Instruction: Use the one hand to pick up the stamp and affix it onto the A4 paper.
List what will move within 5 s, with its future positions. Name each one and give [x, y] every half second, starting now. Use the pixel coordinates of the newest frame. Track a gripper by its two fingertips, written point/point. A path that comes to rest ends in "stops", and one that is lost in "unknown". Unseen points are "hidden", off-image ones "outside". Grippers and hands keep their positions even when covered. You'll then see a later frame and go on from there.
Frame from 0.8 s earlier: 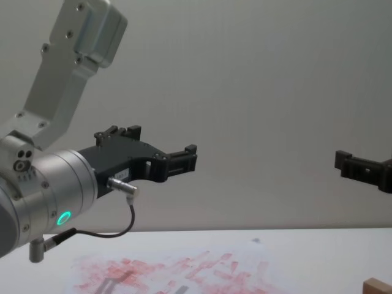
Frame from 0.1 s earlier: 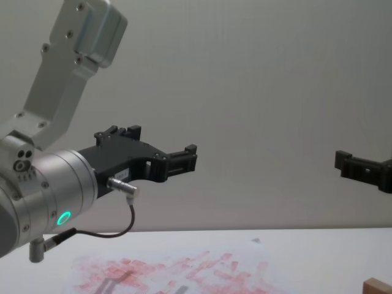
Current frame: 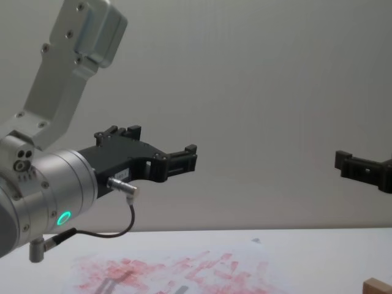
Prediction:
wooden stamp: [378, 289] [378, 289] [378, 289] [378, 289] [378, 289] [378, 289] [378, 289] [377, 290] [375, 291] [369, 279] [324, 241]
robot's right gripper: [340, 151]/outside [340, 151]/outside [343, 155]/outside [369, 196]/outside outside [377, 267]/outside [361, 289]/outside outside outside/[389, 291] [369, 278]/[381, 275] [323, 225]/[335, 220]

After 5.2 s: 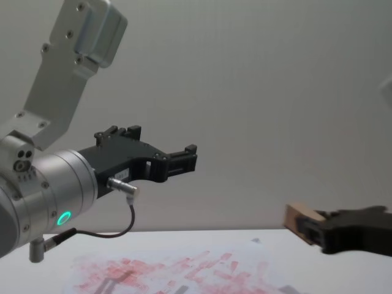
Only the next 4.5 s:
wooden stamp: [303, 224] [251, 235] [236, 279] [233, 273] [230, 266] [283, 260] [337, 253] [371, 255] [375, 272] [380, 288]
robot's right gripper: [301, 214]/[312, 210] [248, 226]/[258, 223] [235, 271]/[245, 267] [231, 285]/[240, 281] [229, 257]/[238, 252] [254, 201]/[265, 198] [328, 212]/[340, 210] [382, 261]/outside [388, 279]/outside [376, 285]/outside

